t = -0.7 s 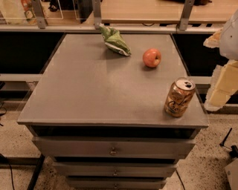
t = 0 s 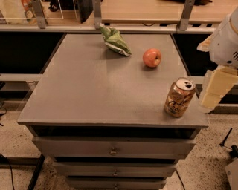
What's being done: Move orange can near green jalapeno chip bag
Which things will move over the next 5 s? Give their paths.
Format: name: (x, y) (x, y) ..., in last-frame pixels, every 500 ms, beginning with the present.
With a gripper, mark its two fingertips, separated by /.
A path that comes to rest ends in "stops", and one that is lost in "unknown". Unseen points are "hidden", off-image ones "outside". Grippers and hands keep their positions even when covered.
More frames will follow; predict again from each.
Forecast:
orange soda can: (180, 98) (180, 98) (180, 98) (178, 97) (174, 94) (163, 78) (150, 63) (137, 51) (130, 50) (123, 51) (119, 52)
robot gripper: (204, 110)/(199, 48) (196, 111)/(190, 59) (188, 112)/(182, 69) (181, 110)/(175, 79) (176, 102)/(171, 85) (165, 86)/(161, 70) (152, 70)/(148, 55) (139, 58)/(136, 44) (131, 57)/(129, 44) (123, 58)/(123, 45) (119, 58)/(119, 46)

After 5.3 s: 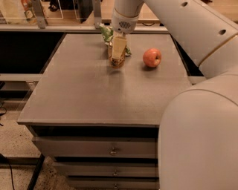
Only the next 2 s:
robot gripper: (116, 58)/(116, 46) (115, 57)/(116, 45) (115, 55)/(116, 44) (114, 56)/(115, 42) (116, 62)/(118, 40)

